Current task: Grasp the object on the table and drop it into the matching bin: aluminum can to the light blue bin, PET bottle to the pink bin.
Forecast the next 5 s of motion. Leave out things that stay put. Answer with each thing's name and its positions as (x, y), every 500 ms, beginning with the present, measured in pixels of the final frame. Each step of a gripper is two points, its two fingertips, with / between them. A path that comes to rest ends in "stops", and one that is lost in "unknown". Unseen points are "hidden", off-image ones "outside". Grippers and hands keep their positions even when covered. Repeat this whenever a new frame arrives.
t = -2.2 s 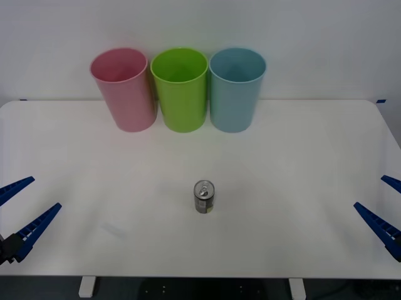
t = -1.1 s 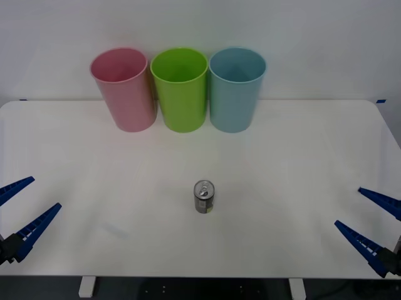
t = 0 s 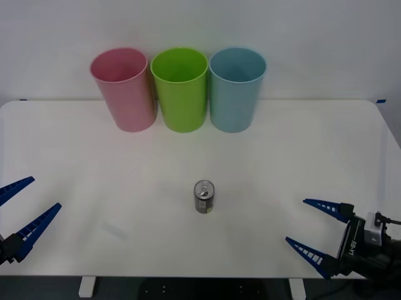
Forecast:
black aluminum can: (204, 197) (204, 197) (204, 197) (204, 197) (204, 197) (204, 197) (204, 197) (203, 198) (201, 196) (207, 184) (221, 164)
robot's right gripper: (290, 238)/(306, 202) (262, 234)/(280, 201) (234, 227)/(253, 196) (216, 225)/(237, 196) (204, 218)/(225, 190) (193, 211)/(215, 183) (182, 208)/(205, 181) (183, 204)/(200, 184) (191, 194)/(193, 191) (195, 183)/(197, 181) (210, 161)/(213, 159)

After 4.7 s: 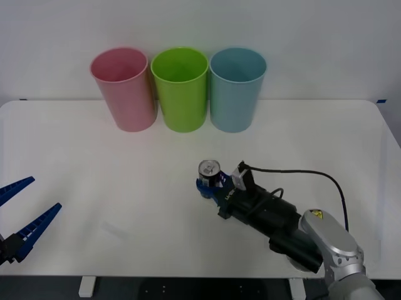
black aluminum can: (209, 179) (227, 155) (243, 125) (254, 95) (264, 66) (265, 44) (259, 35) hidden hidden hidden hidden
robot's right gripper: (199, 176)/(201, 174) (215, 151)/(218, 150) (230, 120)/(232, 118) (239, 92)/(242, 91) (251, 61)/(254, 59) (253, 35)/(256, 34) (244, 30)/(247, 29) (237, 27)/(240, 27) (230, 28)/(247, 25) (222, 27)/(254, 23) (227, 38)/(258, 32)

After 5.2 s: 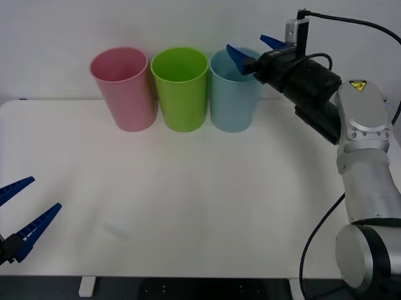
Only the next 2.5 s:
robot's right gripper: (229, 46)/(260, 38) (237, 73)/(266, 60) (246, 108)/(272, 86) (259, 141)/(282, 115) (276, 175)/(297, 146) (286, 196)/(308, 168)

